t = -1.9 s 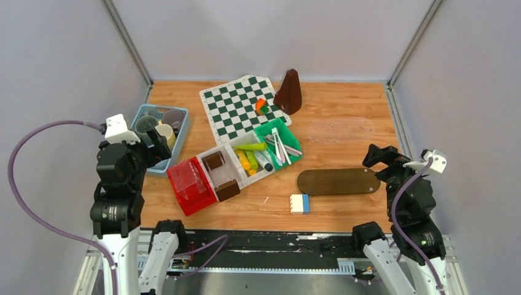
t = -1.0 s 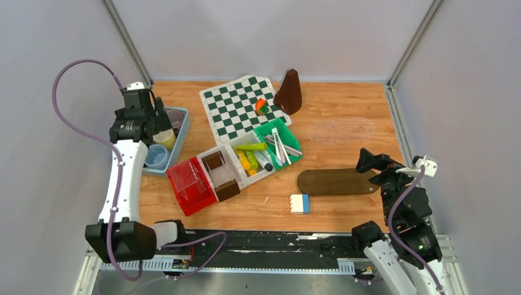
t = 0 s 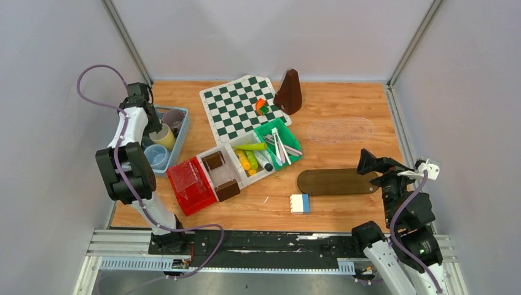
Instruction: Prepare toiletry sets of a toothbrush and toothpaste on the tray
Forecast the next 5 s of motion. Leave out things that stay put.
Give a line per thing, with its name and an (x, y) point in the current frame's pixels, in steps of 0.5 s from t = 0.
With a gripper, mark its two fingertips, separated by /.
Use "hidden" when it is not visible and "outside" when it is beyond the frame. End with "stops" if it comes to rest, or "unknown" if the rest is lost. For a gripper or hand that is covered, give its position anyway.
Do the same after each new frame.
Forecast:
yellow mug: (163, 135) (164, 136) (164, 136) (167, 133) (181, 127) (195, 121) (224, 130) (250, 143) (259, 149) hidden hidden
robot's left gripper: (150, 135)/(158, 132) (149, 136)/(159, 133) (156, 141)/(159, 140) (156, 137)/(156, 137) (153, 132)/(153, 132) (186, 121)/(186, 121) (221, 125)/(221, 125) (245, 136)/(245, 136) (259, 145)/(259, 145) (262, 151)/(262, 151) (264, 154)/(264, 154)
robot's right gripper: (363, 149)/(389, 157) (364, 149)/(389, 157) (364, 149)/(389, 157) (364, 150)/(389, 157) (360, 151)/(386, 157) (329, 157)/(355, 148) (307, 159)/(323, 135) (282, 163)/(288, 134) (265, 176)/(264, 151) (265, 175)/(264, 159) (266, 174)/(265, 166)

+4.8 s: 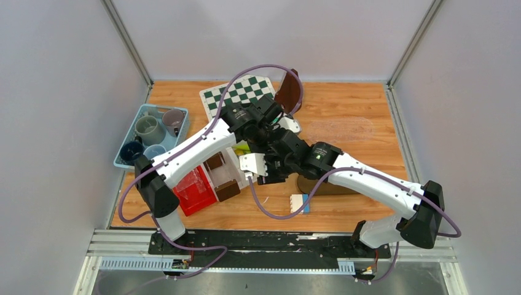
yellow mug: hidden hidden (278, 156) hidden (353, 124) (363, 124) (370, 123) stops
robot's left gripper: (264, 154)/(264, 154) (266, 154)/(266, 154) (256, 117)/(266, 141) (187, 95)/(214, 104) (161, 117)/(190, 118) (157, 122)/(185, 122) (148, 123)/(176, 120) stops
robot's right gripper: (266, 175)/(264, 164) (266, 175)/(265, 173) (274, 172)/(274, 170) (301, 145)/(302, 143) (333, 120)/(334, 119) (359, 113)/(361, 113) (363, 116)/(365, 116) (362, 116)/(364, 117) (360, 115)/(362, 115) (358, 115)/(366, 115) (355, 95)/(379, 97)

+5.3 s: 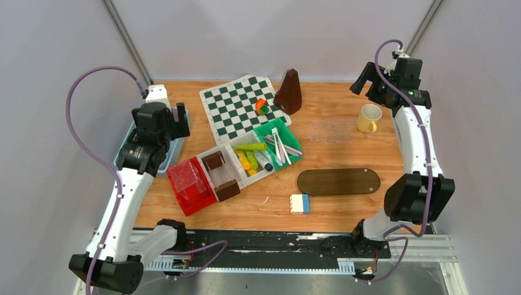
clear textured toothbrush holder: (187, 181) (187, 181) (187, 181) (187, 181) (188, 182) (188, 182) (188, 177) (189, 171) (193, 159) (220, 147) (246, 144)
robot's left gripper: (154, 126)/(181, 122) (166, 154)/(191, 148) (170, 167)/(193, 160) (170, 169)/(194, 167) (172, 171)/(194, 172) (171, 170)/(189, 170) (174, 167)/(180, 167) (172, 164)/(174, 164) (177, 151)/(179, 151) (203, 133)/(204, 134) (237, 128)/(238, 129)
robot's right gripper: (353, 88)/(375, 97) (338, 104)/(353, 117) (330, 115)/(346, 126) (330, 117)/(346, 128) (330, 118)/(346, 128) (330, 118)/(346, 128) (330, 118)/(346, 129) (330, 118)/(346, 129) (318, 122)/(335, 128) (295, 126)/(314, 123) (272, 141)/(290, 129)

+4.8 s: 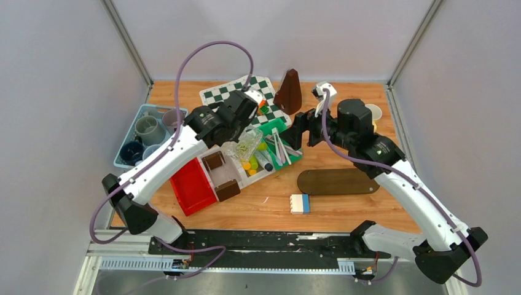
clear textured toothbrush holder: (243, 143) (252, 147) (261, 151) (265, 151) (268, 151) (270, 149) (276, 144) (284, 141) (288, 140) stops
robot's left gripper: (229, 128)/(230, 129) (247, 130)/(248, 131) (255, 134)/(256, 135) (256, 134)/(257, 136) (258, 133)/(260, 134) (261, 130)/(262, 131) (264, 125)/(266, 127) (272, 124)/(274, 125) (277, 124)/(279, 125) stops
robot's right gripper: (281, 134)/(299, 124) (272, 141)/(286, 131) (276, 142)/(283, 136) (276, 140)/(282, 136) (278, 138)/(288, 131) (289, 138)/(305, 128) (296, 141)/(312, 141) (297, 135)/(306, 139) (295, 136)/(300, 140) (298, 135)/(303, 139) (301, 136)/(303, 138)

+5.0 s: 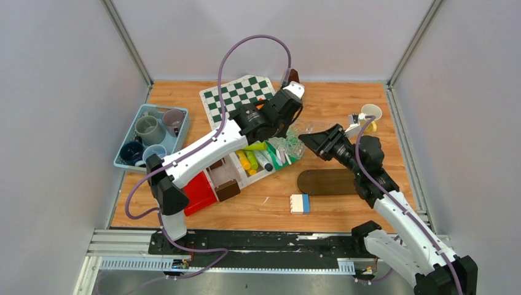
clear textured toothbrush holder: (291, 139) (298, 135) (316, 122) (325, 123) (337, 125) stops
robot's left gripper: (280, 126)/(281, 126) (265, 119)/(285, 126) (209, 103)/(236, 104) (196, 102)/(223, 102) (172, 115)/(199, 112) (166, 114)/(194, 111) (163, 114)/(191, 111) stops
robot's right gripper: (301, 136)/(303, 138) (308, 131)/(310, 134) (325, 117)/(326, 121) (336, 115)/(337, 120) (346, 119)/(346, 125) (346, 121)/(346, 126) (343, 124)/(343, 134) (340, 126)/(343, 145) (342, 106)/(355, 118) (324, 119)/(336, 121) (326, 126)/(333, 126)

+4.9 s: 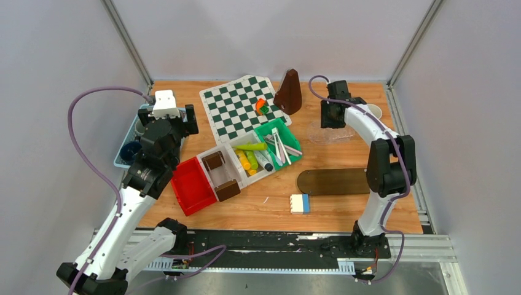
robot's left gripper: (160, 114)/(189, 111) (160, 115)/(189, 112) (160, 115)/(188, 112) (160, 115)/(188, 112) (160, 115)/(188, 112) (161, 115)/(190, 112) (159, 117)/(186, 113) (149, 112)/(171, 106) (152, 120)/(165, 115) (162, 126)/(168, 124) (166, 126)/(167, 126)
robot's right gripper: (325, 126)/(333, 126) (331, 126)/(334, 126) (334, 125)/(338, 125) (337, 122)/(341, 122) (332, 120)/(345, 122) (331, 99)/(355, 105) (340, 113)/(364, 120) (348, 131)/(372, 136) (349, 137)/(374, 144) stops

